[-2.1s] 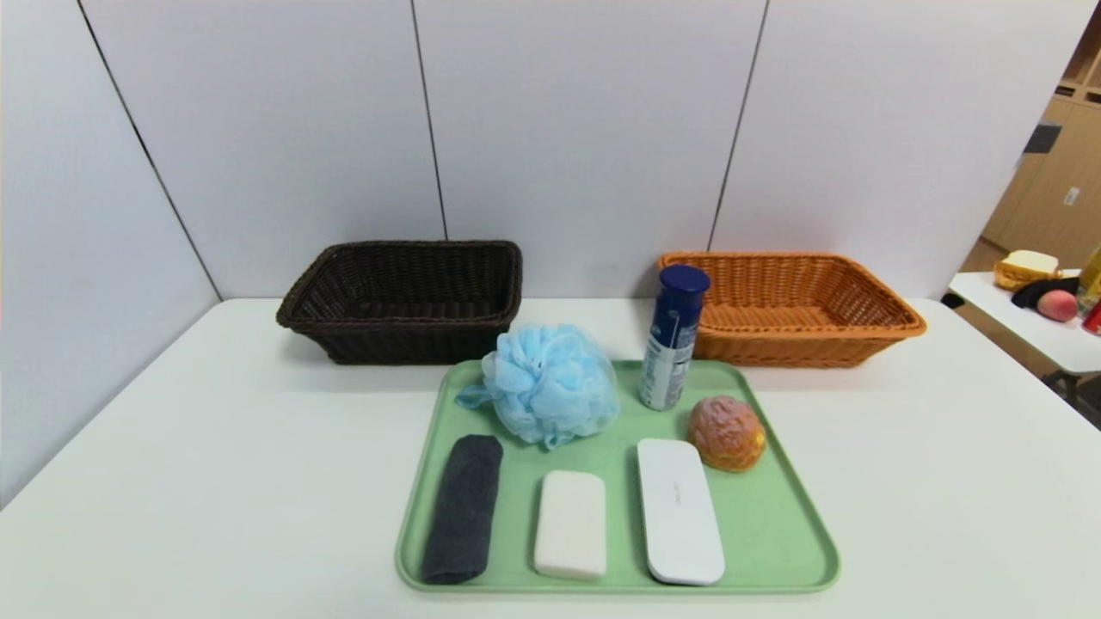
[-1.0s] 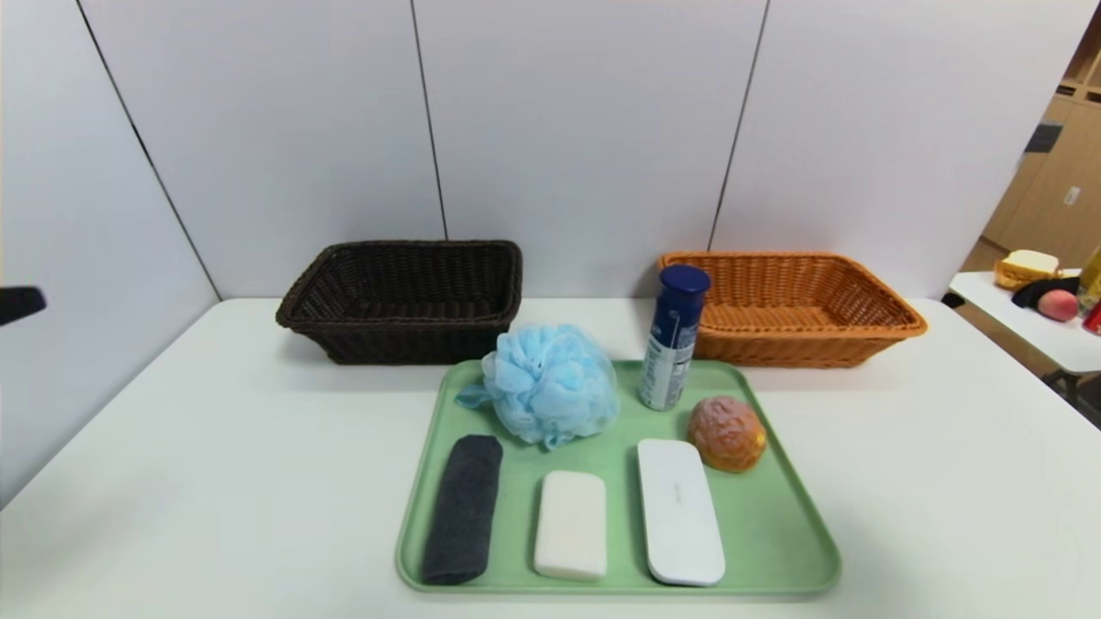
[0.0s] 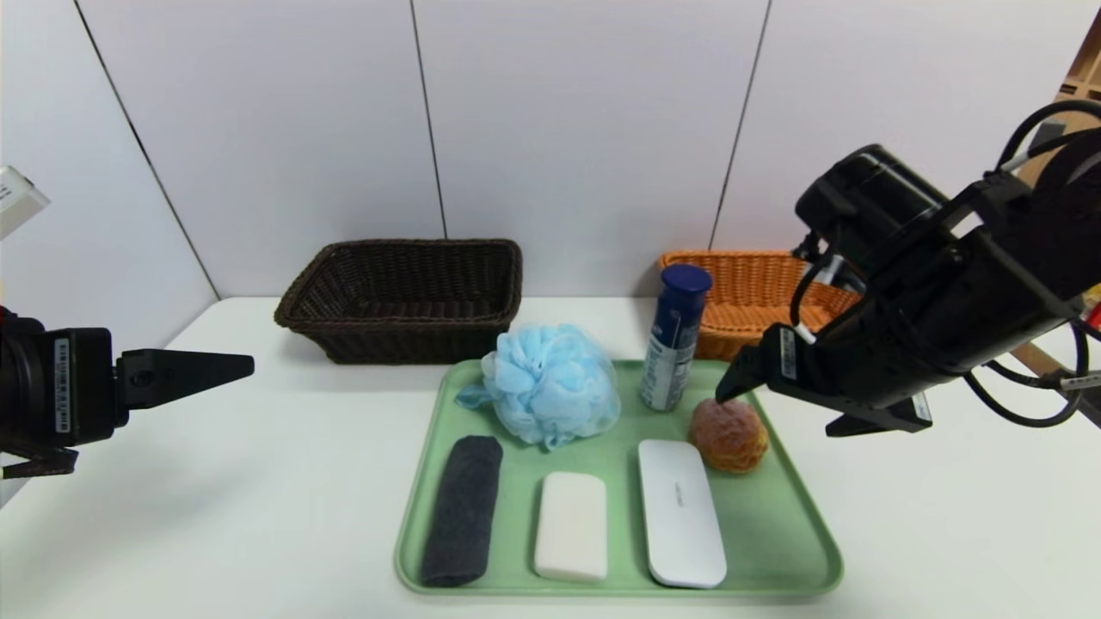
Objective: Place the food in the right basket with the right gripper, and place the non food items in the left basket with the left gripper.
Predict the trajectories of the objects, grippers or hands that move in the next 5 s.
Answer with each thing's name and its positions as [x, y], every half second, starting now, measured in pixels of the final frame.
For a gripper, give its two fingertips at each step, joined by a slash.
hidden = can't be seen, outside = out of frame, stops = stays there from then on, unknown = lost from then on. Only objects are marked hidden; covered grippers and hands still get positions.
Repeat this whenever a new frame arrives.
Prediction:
round bread bun: [728, 433] [728, 433] [726, 432] [723, 431] [721, 430] [722, 429] [739, 418] [774, 352] [850, 230] [842, 247] [822, 277]
robot's right gripper: [728, 405]/[828, 430] [710, 423]/[805, 443] [697, 419]/[789, 437] [686, 423]/[774, 441] [695, 426]/[756, 438] [714, 434]/[751, 441] [729, 419]/[765, 427] [769, 337]/[807, 350] [850, 212]/[883, 229] [839, 243]/[867, 257] [818, 283]/[844, 296]

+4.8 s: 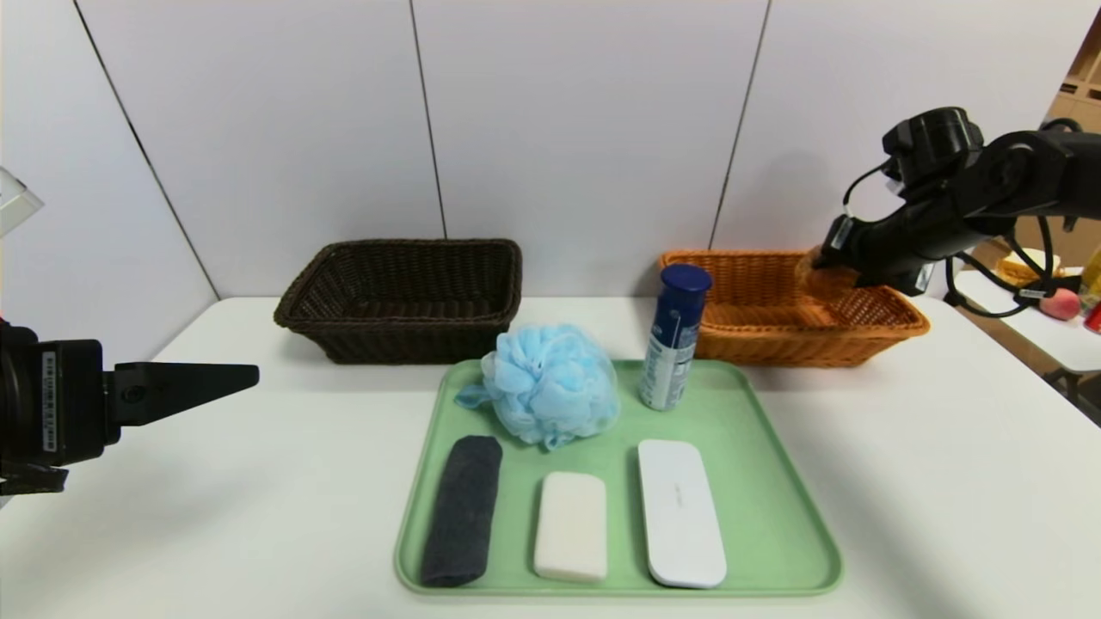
round bread bun: [826, 273] [815, 284] [781, 308] [730, 313] stops
robot's left gripper: [149, 381]/[245, 375] [162, 384]/[258, 377] [163, 385]/[260, 379] [153, 387]/[250, 382] [146, 392]/[243, 387] [136, 408]/[235, 405] stops
robot's right gripper: [823, 271]/[849, 283] [804, 269]/[845, 289] [799, 254]/[853, 283] [803, 221]/[867, 257] [785, 225]/[862, 264] [756, 361]/[831, 363] [718, 389]/[793, 374] [714, 391]/[798, 386] [669, 403]/[748, 385] [670, 416]/[747, 389] [658, 392]/[733, 367]

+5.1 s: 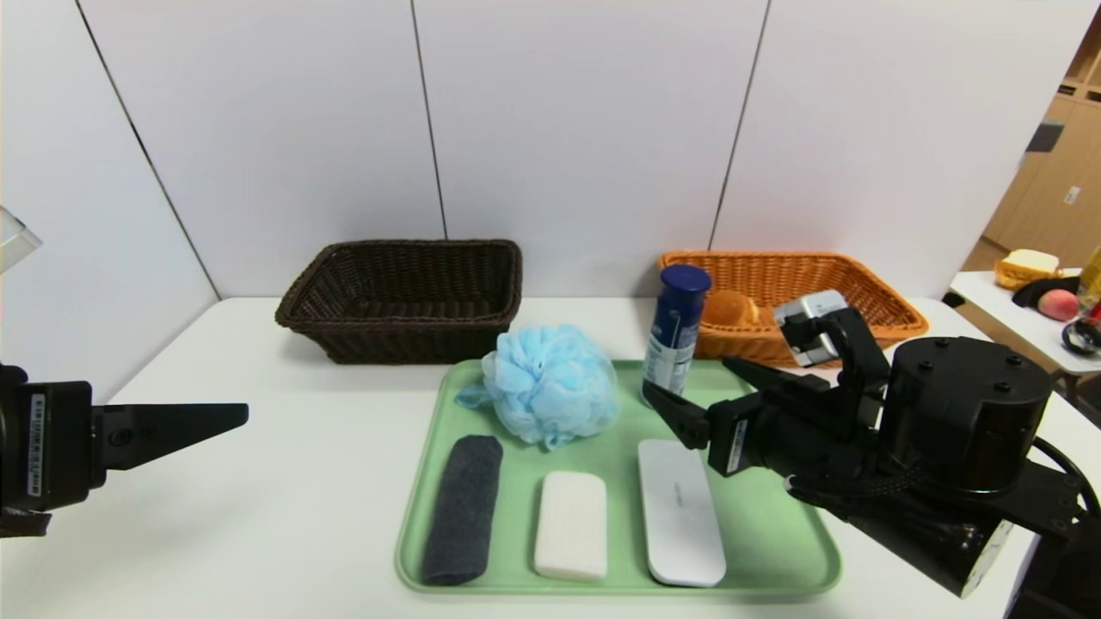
blue spray can: [673, 337] [673, 337] [673, 337] [673, 337] [673, 337] [673, 337] [672, 337] [671, 336] [670, 336] [683, 310] [723, 233]
robot's left gripper: [135, 415]/[233, 412] [134, 412]/[233, 409] [138, 414]/[237, 411] [147, 412]/[244, 411] [145, 416]/[242, 415] [144, 416]/[241, 415] [145, 416]/[243, 415] [151, 423]/[248, 424] stops
robot's right gripper: [655, 391]/[730, 366] [635, 379]/[708, 355] [642, 384]/[716, 358] [653, 371]/[726, 350] [640, 364]/[710, 347] [631, 364]/[699, 348] [625, 364]/[693, 351] [625, 350]/[692, 340] [636, 347]/[678, 340] [643, 343]/[673, 339] [644, 297]/[677, 294]

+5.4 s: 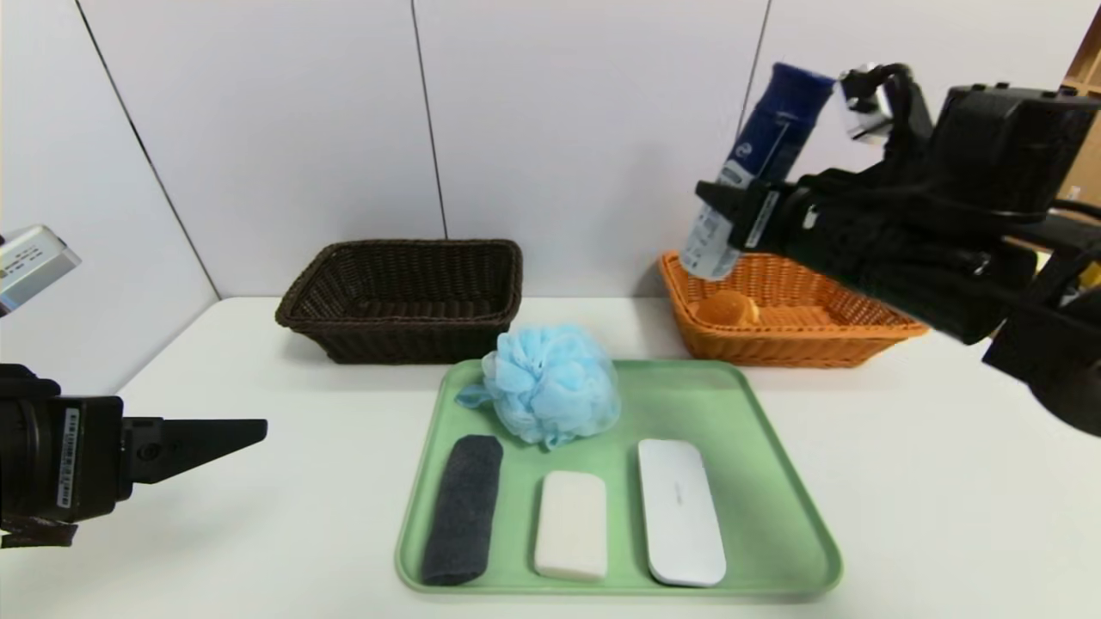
blue spray can: [755, 172] [871, 165] [853, 198] [837, 235] [827, 251] [813, 265] stops
robot's left gripper: [157, 427]/[254, 428] [159, 430]/[255, 432] [159, 431]/[256, 434] [160, 430]/[257, 432] [161, 432]/[257, 435] [165, 426]/[262, 428] [183, 351]/[282, 340] [296, 363]/[413, 346] [343, 431]/[458, 434] [393, 448]/[498, 453] [421, 480]/[522, 486]
robot's right gripper: [718, 187]/[752, 190] [836, 180]/[869, 185] [816, 213]/[847, 215] [806, 246]/[835, 248] [800, 255]/[833, 257] [798, 243]/[850, 246] [851, 140]/[920, 151] [871, 226]/[946, 261] [882, 373]/[978, 370] [894, 374]/[997, 367] [898, 375]/[1001, 368]

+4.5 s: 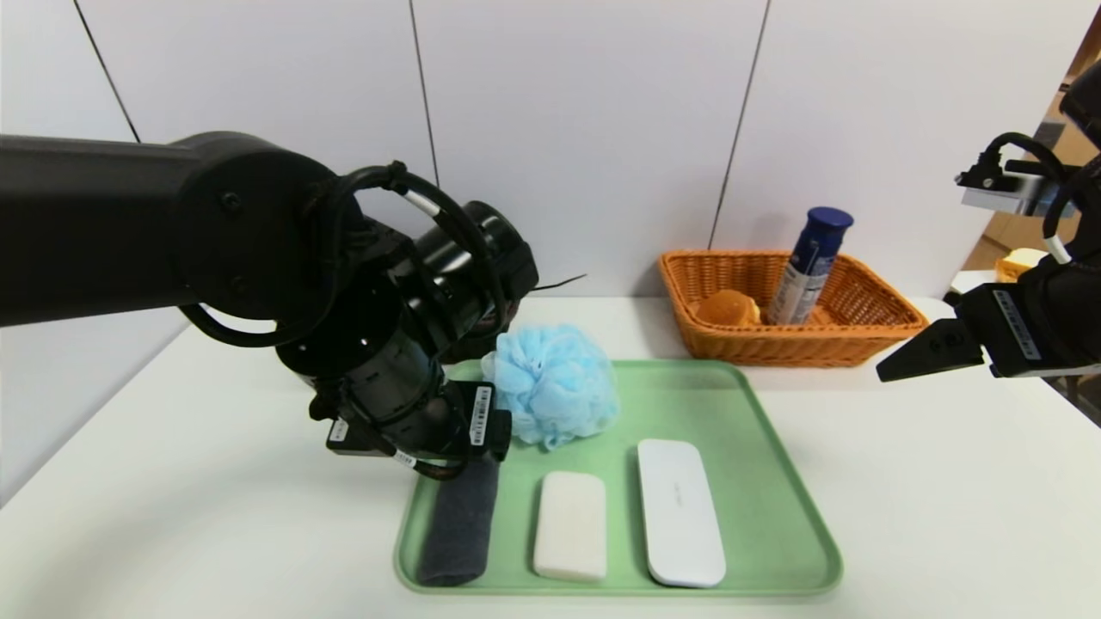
rolled dark gray towel: [463, 509] [463, 509] [463, 509] [463, 509] [459, 500] [427, 435] [396, 370] [333, 192] [326, 236] [336, 254] [345, 265]
robot's left gripper: [390, 446]/[495, 452] [421, 479]/[522, 484] [419, 486]/[515, 491] [428, 495]/[523, 499] [452, 498]/[502, 500] [471, 493]/[485, 493] [413, 383]/[428, 380] [330, 181]/[341, 175] [328, 237]/[339, 234] [339, 245]/[348, 243] [341, 261]/[362, 257]
robot's right gripper: [894, 374]/[997, 367] [897, 375]/[1001, 368] [903, 378]/[1008, 373] [906, 379]/[1012, 374] [913, 387]/[1020, 382] [919, 390]/[1026, 384] [924, 390]/[1032, 385] [901, 358]/[1005, 357] [903, 386]/[1007, 382] [895, 391]/[997, 387] [892, 401]/[994, 396]

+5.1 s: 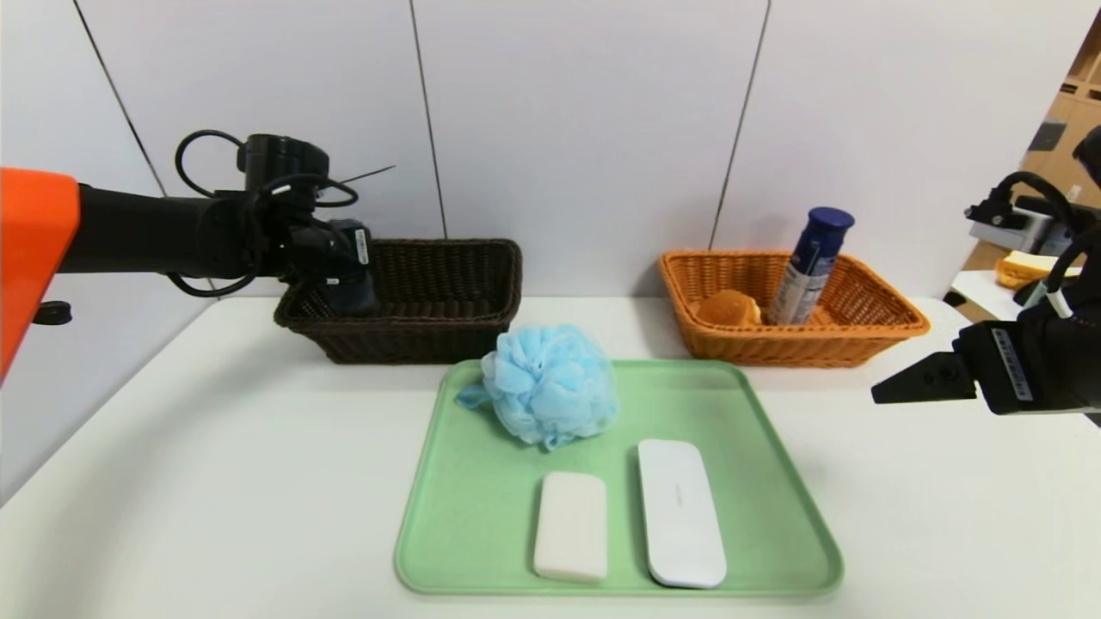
light blue bath pouf: [549, 385] [549, 385] [549, 385] [549, 385] [549, 385] [550, 385] [553, 385] [556, 385] [565, 371] [586, 317] [504, 187]
robot's left gripper: [336, 262]/[367, 257] [325, 262]/[378, 253] [353, 242]/[424, 228] [423, 297]/[514, 288] [485, 321]/[576, 321] [510, 355]/[595, 361] [521, 385]/[600, 395] [535, 393]/[593, 402] [552, 397]/[581, 400] [573, 359]/[592, 360] [503, 211]/[521, 208]
robot's right gripper: [888, 397]/[989, 393] [884, 400]/[985, 396] [879, 404]/[979, 400] [883, 417]/[983, 413] [889, 436]/[990, 431] [890, 455]/[991, 448] [879, 451]/[977, 444] [878, 461]/[976, 453] stops

